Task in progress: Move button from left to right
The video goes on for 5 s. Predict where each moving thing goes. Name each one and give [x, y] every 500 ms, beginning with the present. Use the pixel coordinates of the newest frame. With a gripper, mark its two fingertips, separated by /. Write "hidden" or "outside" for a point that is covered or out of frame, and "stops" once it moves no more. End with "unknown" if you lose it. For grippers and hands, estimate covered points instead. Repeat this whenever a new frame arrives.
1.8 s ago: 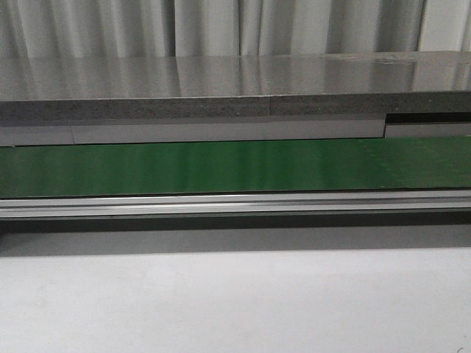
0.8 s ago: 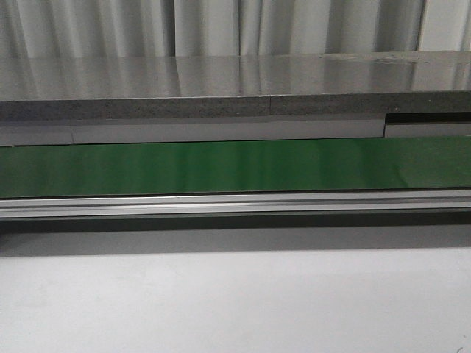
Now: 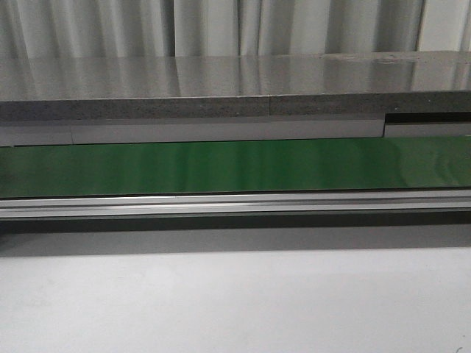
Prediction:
black push button with yellow cap: hidden hidden hidden hidden hidden [71, 163] [108, 162] [146, 161] [184, 160] [218, 159] [255, 158]

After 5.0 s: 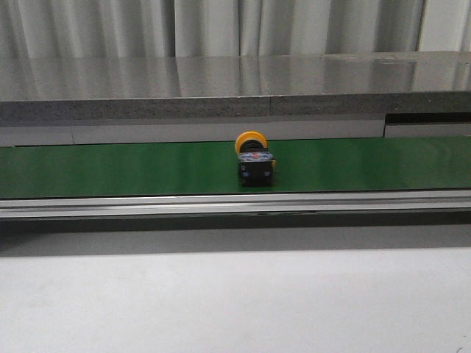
black push button with yellow cap: [255, 158] [292, 157] [329, 156] [366, 155] [384, 157] hidden hidden hidden hidden hidden hidden
robot's right gripper: outside outside [381, 73]/[435, 77] [354, 124]/[402, 125] [368, 161]/[395, 160] [415, 119]/[439, 119] outside outside outside outside outside

